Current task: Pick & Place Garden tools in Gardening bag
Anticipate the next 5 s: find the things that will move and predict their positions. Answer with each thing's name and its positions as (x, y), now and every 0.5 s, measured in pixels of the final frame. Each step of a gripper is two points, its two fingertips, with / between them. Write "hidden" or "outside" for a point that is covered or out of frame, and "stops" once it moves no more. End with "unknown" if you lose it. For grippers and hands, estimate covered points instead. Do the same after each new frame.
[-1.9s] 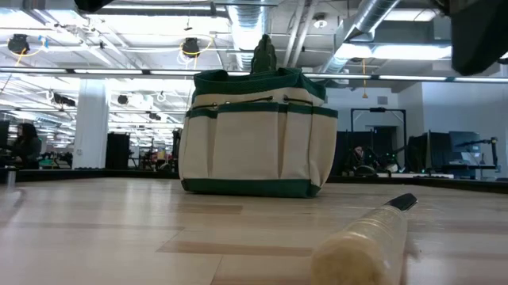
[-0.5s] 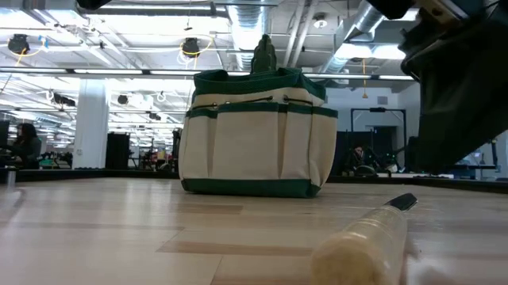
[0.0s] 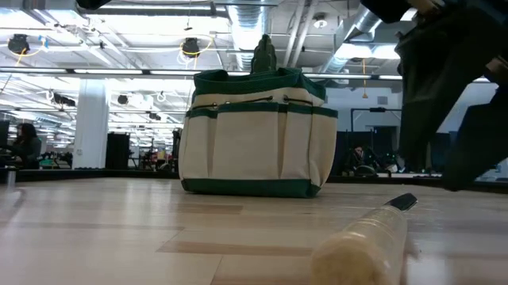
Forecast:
wooden-handled garden trowel: (373, 237) (373, 237) (373, 237) (391, 232) (409, 228) (390, 154) (361, 40) hidden hidden hidden hidden
robot's right gripper: (409, 168)/(444, 195) (377, 171)/(413, 196) (383, 192)/(418, 218) (346, 231)/(375, 257) (357, 242)/(358, 243) (321, 174)/(321, 174) (309, 8)/(309, 8) outside outside outside outside

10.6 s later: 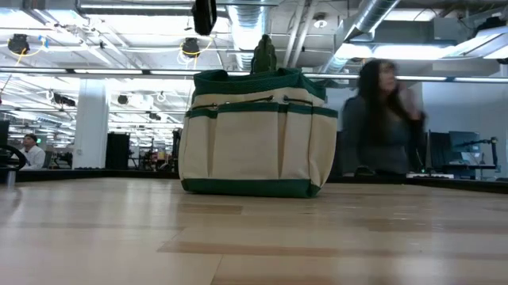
wooden-handled garden trowel: hidden hidden hidden hidden (251, 1) (252, 1) (253, 1) (257, 2) (265, 3) (254, 13) (252, 35)

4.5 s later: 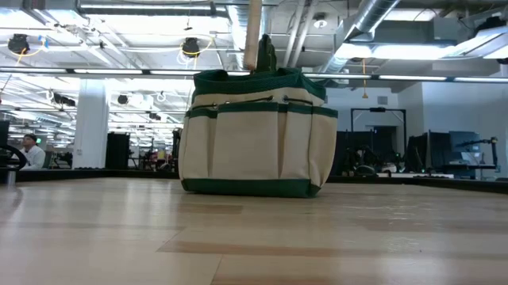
wooden-handled garden trowel: (254, 13) (252, 35) (251, 58) (249, 85) (248, 98) (245, 105) (242, 106) (245, 104) (243, 103) stops
robot's right gripper: outside outside (238, 15)/(238, 15) (236, 42)/(236, 42) (234, 66)/(234, 66) (231, 71)/(231, 71) (227, 70)/(227, 70) (234, 67)/(235, 69) (253, 0)/(254, 7) outside outside

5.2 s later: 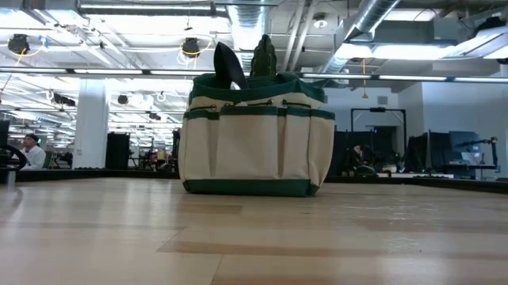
robot's left gripper: outside outside outside outside outside (131, 36)/(131, 35) (126, 42)/(126, 41) (116, 60)/(116, 60) (117, 77)/(117, 77) stops

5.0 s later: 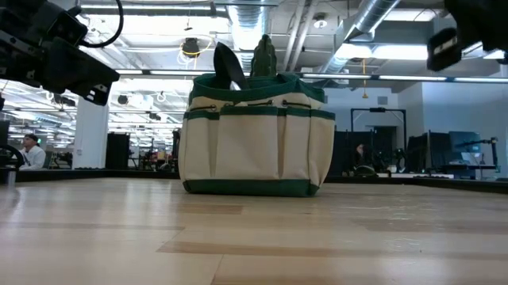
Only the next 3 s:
robot's right gripper: outside (449, 46)/(449, 46) (444, 52)/(444, 52) stops

